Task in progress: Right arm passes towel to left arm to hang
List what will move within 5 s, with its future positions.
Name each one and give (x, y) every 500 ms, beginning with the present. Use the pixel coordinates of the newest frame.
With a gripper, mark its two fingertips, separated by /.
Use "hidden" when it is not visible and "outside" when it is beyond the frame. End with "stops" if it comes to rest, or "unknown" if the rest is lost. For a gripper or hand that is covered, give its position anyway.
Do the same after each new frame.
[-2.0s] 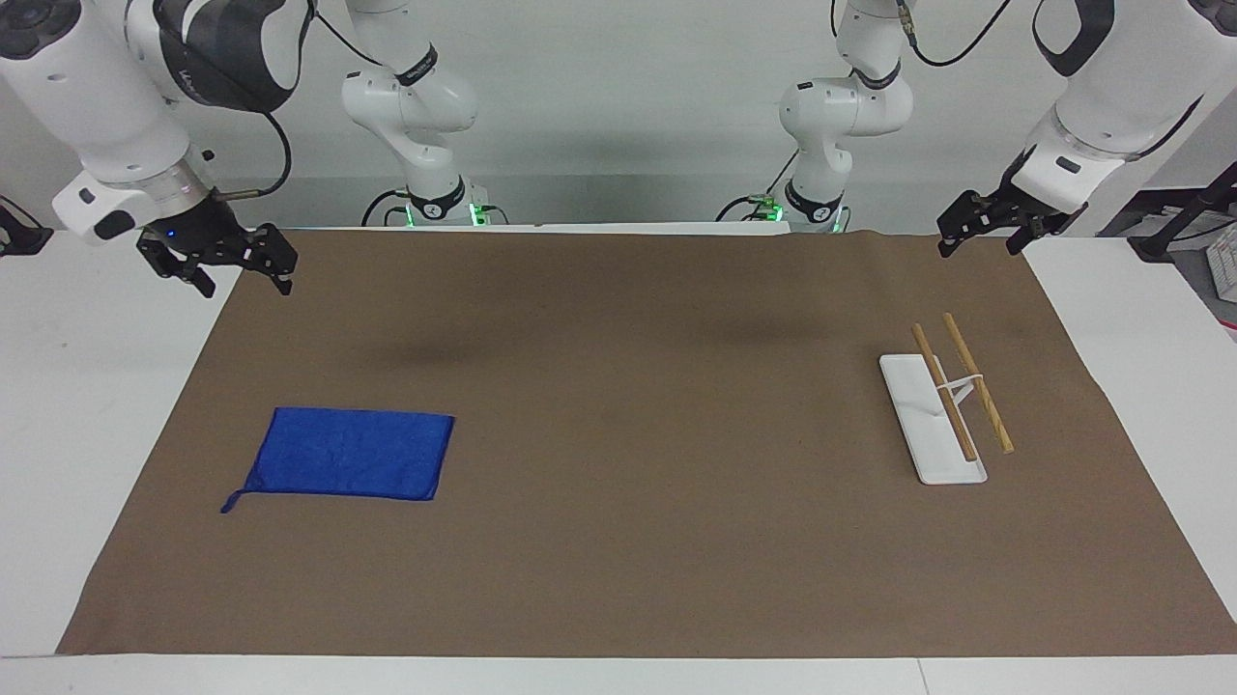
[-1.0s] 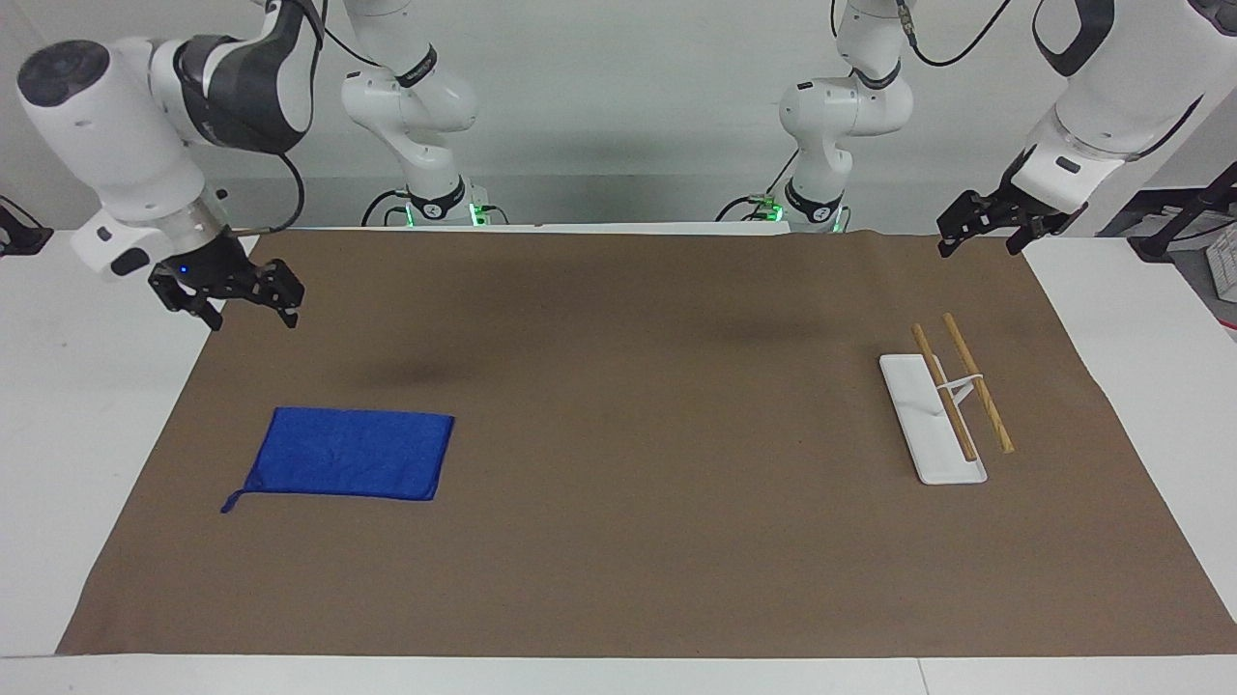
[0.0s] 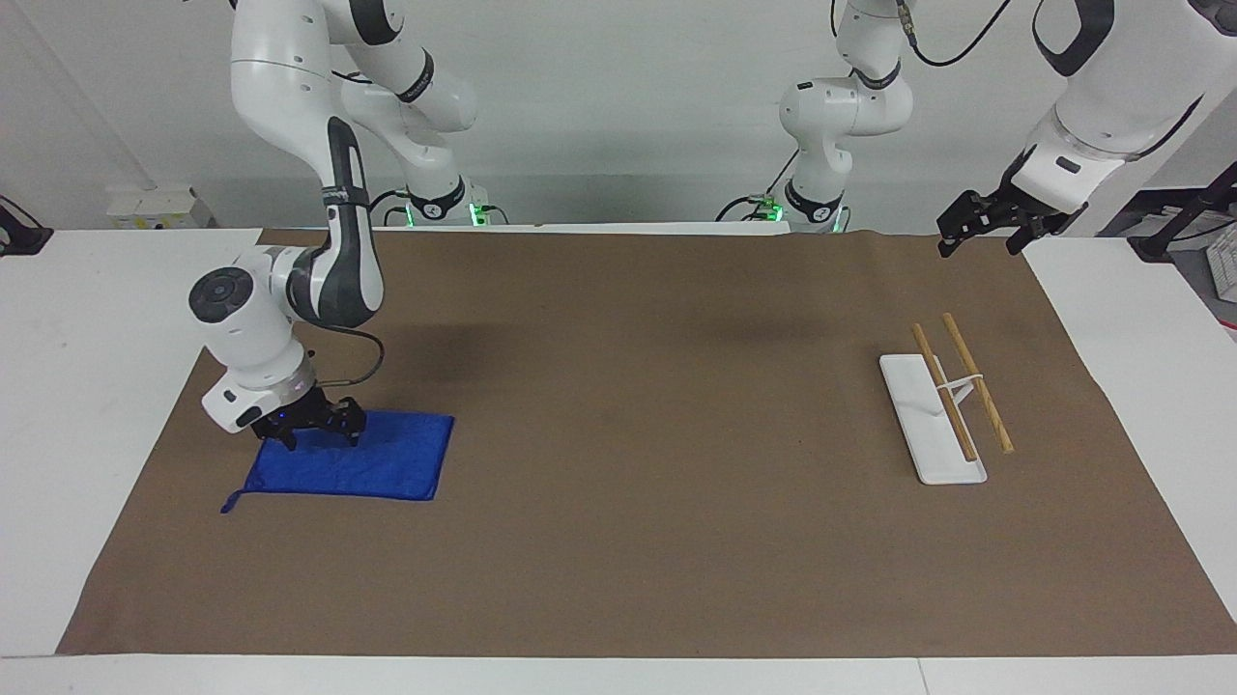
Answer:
blue towel: (350, 454) (350, 454) (356, 453) (378, 448) (455, 420) (580, 372) (703, 350) (755, 340) (777, 336) stops
left gripper: (292, 448)/(356, 444) (298, 453)/(359, 447) (321, 453)/(347, 450) (349, 442)/(361, 439) (444, 408)/(451, 404) (580, 368)/(586, 363) (689, 347)/(695, 341) (738, 338)/(743, 332) (760, 334)/(765, 328) stops
right gripper: (943, 255)/(1013, 253) (943, 255)/(1013, 253) (943, 255)/(1013, 253) (943, 255)/(1013, 253) (938, 263)/(992, 263) (925, 281)/(941, 288) (866, 276)/(882, 317) (824, 280)/(853, 328) (803, 288)/(829, 341) (810, 314)/(827, 362) (810, 344)/(816, 353)

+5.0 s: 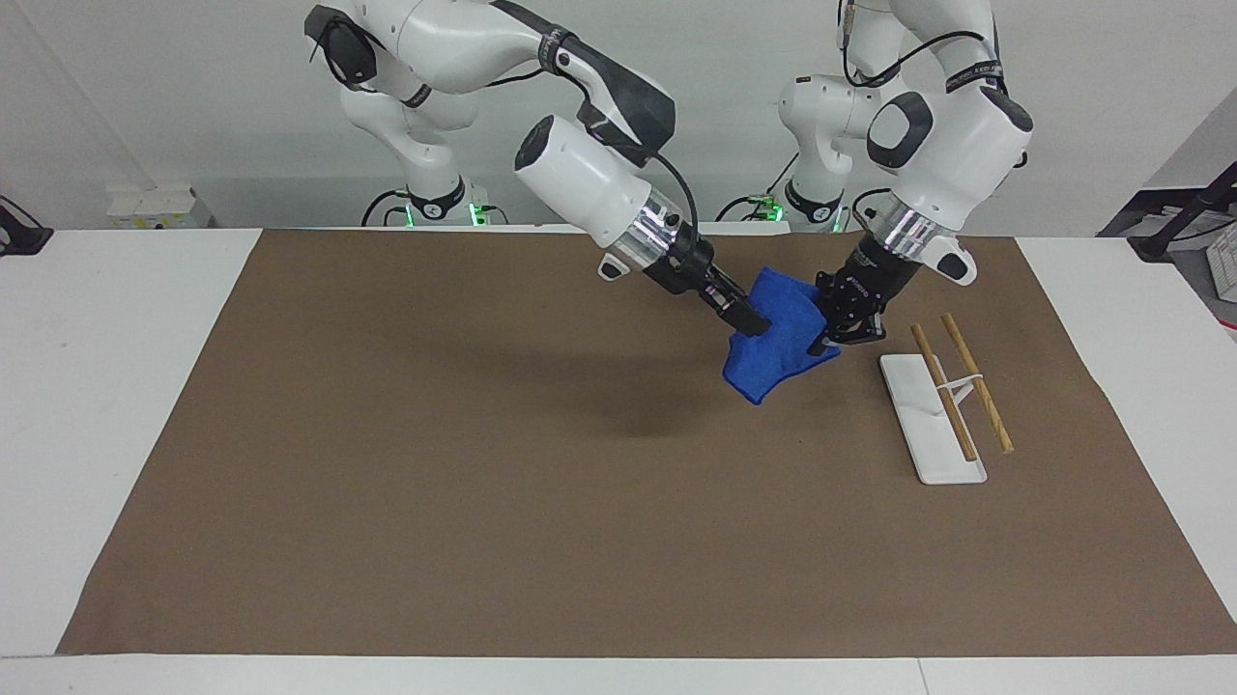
blue towel: (779, 336) (781, 338) (779, 372) (849, 386) (891, 390) (885, 393) (922, 398) (949, 401) (966, 399) (979, 396) (980, 393)
left gripper: (760, 334)/(765, 328) (761, 337)/(771, 330) (752, 352)/(764, 348) (600, 378)/(651, 383) (385, 373)/(451, 372) (264, 317)/(336, 317) (238, 303)/(312, 303) stops
right gripper: (810, 344)/(816, 353) (817, 344)/(823, 352) (836, 351)/(841, 357) (890, 363)/(895, 368) (906, 363)/(912, 369) (921, 368)/(927, 373) (963, 367)/(968, 373) (1000, 370)/(1006, 376) (1021, 372)/(1027, 376) (1046, 371)/(1052, 375) (1054, 364)/(1060, 368)

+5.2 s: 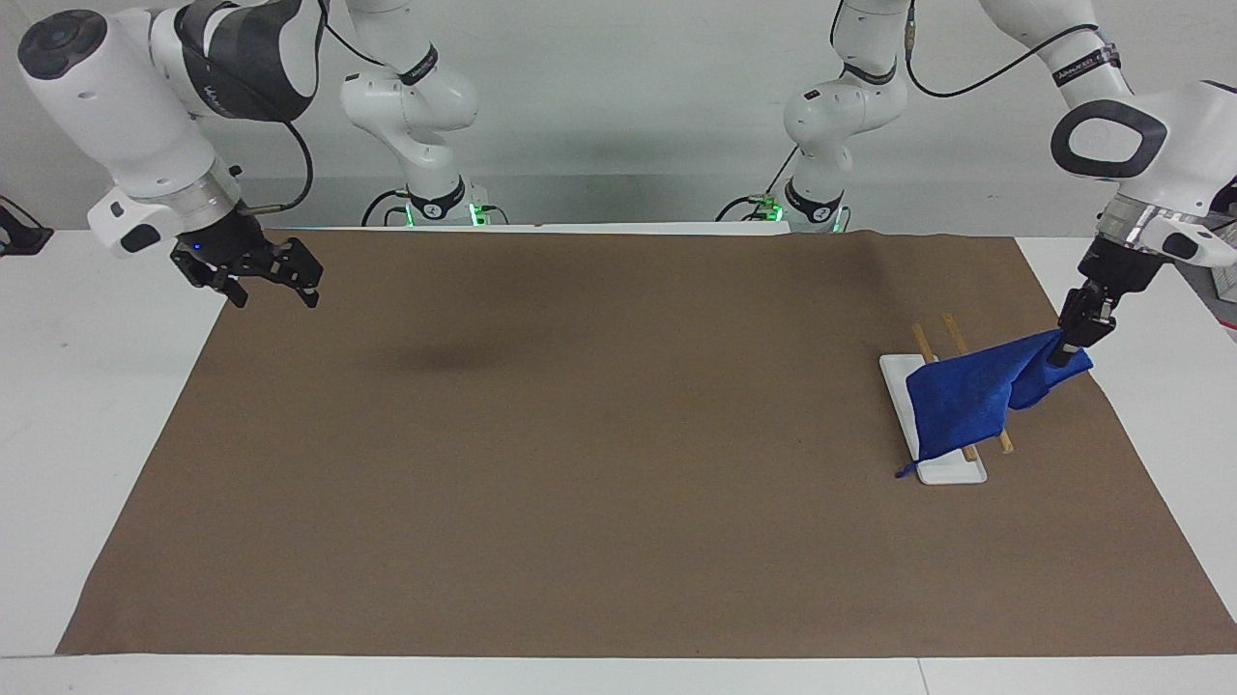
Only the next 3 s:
blue towel: (980, 392) (971, 391) (964, 393) (947, 398) stops
left gripper: (240, 307)/(313, 307) (233, 301)/(307, 301) (232, 299)/(305, 299) (231, 297)/(304, 297) (222, 294)/(292, 296) (206, 290)/(272, 294) (213, 290)/(280, 295)
right gripper: (1055, 361)/(1061, 365) (1042, 360)/(1049, 364) (1056, 357)/(1065, 362) (1070, 340)/(1080, 346) (1007, 296)/(1031, 299) (944, 261)/(1009, 254) (934, 255)/(1003, 253)

